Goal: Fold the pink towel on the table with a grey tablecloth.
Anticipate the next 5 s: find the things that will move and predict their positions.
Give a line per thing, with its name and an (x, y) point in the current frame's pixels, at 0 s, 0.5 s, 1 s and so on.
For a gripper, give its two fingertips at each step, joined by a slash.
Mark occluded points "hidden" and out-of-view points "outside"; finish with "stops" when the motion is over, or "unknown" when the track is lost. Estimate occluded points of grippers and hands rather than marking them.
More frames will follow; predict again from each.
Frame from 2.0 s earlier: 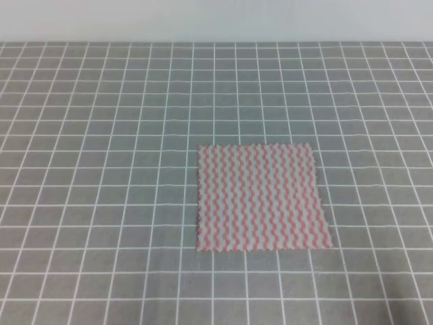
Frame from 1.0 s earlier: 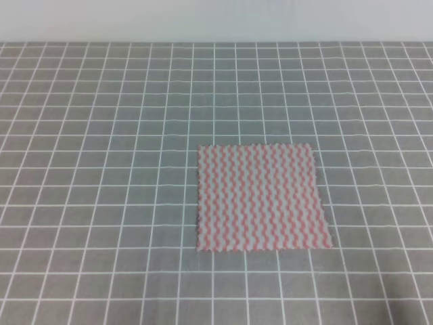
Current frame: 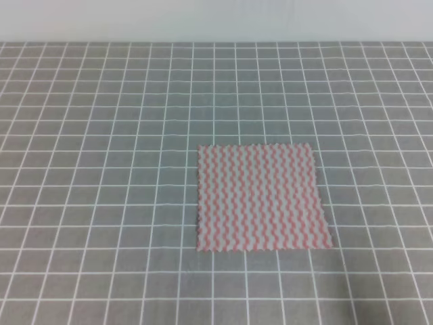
left gripper: outside outside outside outside (94, 165)/(104, 183) (111, 178)/(120, 199) (127, 192)/(136, 215) (132, 199)/(141, 221) (135, 209)/(146, 228) stops
right gripper: outside outside outside outside (403, 240)/(405, 255) (362, 228)/(370, 245) (321, 216)/(335, 235) (308, 218)/(323, 239) (304, 219)/(320, 241) (298, 213)/(318, 233) (293, 207)/(317, 224)

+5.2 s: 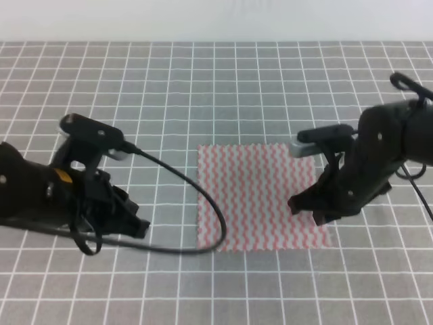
pink and white zigzag towel: (260, 198) (260, 198) (260, 198) (257, 195) (254, 192) (252, 189) (251, 185) (251, 184) (252, 182) (253, 179) (255, 175)
left gripper: (137, 209)/(147, 230) (164, 223)/(158, 257) (180, 230)/(166, 261) (179, 228)/(166, 262) (178, 227)/(165, 262) (190, 240)/(177, 274) (211, 262)/(197, 295) (222, 262)/(209, 295) (220, 255)/(208, 287) (226, 229)/(221, 261) (230, 204)/(230, 231)
right gripper: (290, 204)/(317, 221) (290, 199)/(315, 217) (295, 213)/(317, 236) (290, 201)/(314, 223) (286, 190)/(311, 209) (282, 179)/(307, 197) (279, 169)/(303, 185) (279, 169)/(304, 183) (281, 169)/(307, 183) (285, 171)/(311, 183) (284, 167)/(311, 178)

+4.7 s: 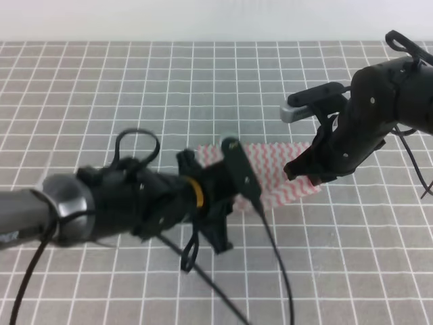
pink and white zigzag towel: (254, 177) (256, 174) (257, 171) (257, 169) (257, 167) (257, 166) stops
left gripper: (229, 217)/(228, 248) (230, 196)/(232, 219) (231, 179)/(235, 196) (228, 171)/(234, 185) (228, 166)/(233, 178) (228, 164)/(233, 176) (227, 165)/(232, 177) (227, 159)/(233, 169) (228, 148)/(236, 156) (223, 177)/(237, 176) (222, 185)/(237, 181)
right gripper: (286, 171)/(313, 183) (283, 165)/(309, 174) (282, 162)/(308, 171) (284, 157)/(310, 165) (281, 151)/(307, 160) (283, 150)/(309, 159) (283, 147)/(309, 155) (285, 145)/(308, 157) (289, 147)/(308, 163) (288, 148)/(304, 166) (285, 149)/(303, 168)

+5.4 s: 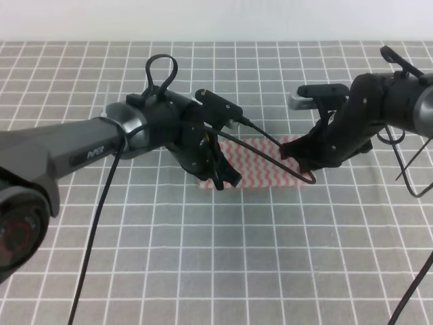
pink and white zigzag towel: (254, 163) (247, 163) (237, 164) (228, 166) (224, 168) stops
left gripper: (222, 185)/(237, 181) (220, 164)/(235, 163) (214, 123)/(227, 126) (206, 112)/(219, 116) (202, 118)/(216, 121) (200, 121)/(214, 125) (197, 125)/(212, 128) (200, 124)/(214, 127) (167, 74)/(180, 77) (36, 86)/(44, 96) (1, 214)/(3, 227)
right gripper: (281, 150)/(302, 169) (267, 138)/(284, 157) (242, 134)/(258, 152) (204, 137)/(219, 155) (186, 154)/(202, 172) (181, 156)/(187, 177) (198, 141)/(208, 153) (221, 150)/(235, 161) (241, 43)/(245, 54) (336, 42)/(346, 77) (401, 117)/(411, 115)

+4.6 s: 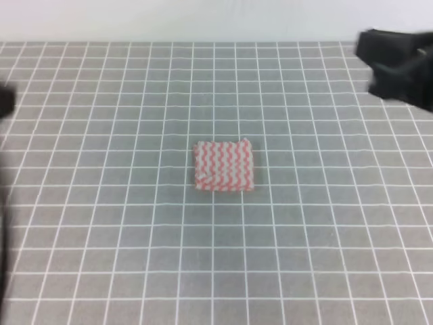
left gripper: (5, 91)/(12, 103) (0, 245)/(1, 258) (22, 295)/(31, 303) (23, 292)/(32, 301) (23, 292)/(32, 301) (22, 292)/(31, 301) (23, 292)/(32, 301) (23, 292)/(32, 301) (23, 292)/(32, 301) (9, 257)/(17, 265) outside
right gripper: (359, 47)/(371, 88) (412, 134)/(421, 122) (420, 144)/(429, 131) (415, 149)/(424, 136) (430, 194)/(432, 183) outside outside outside outside outside outside

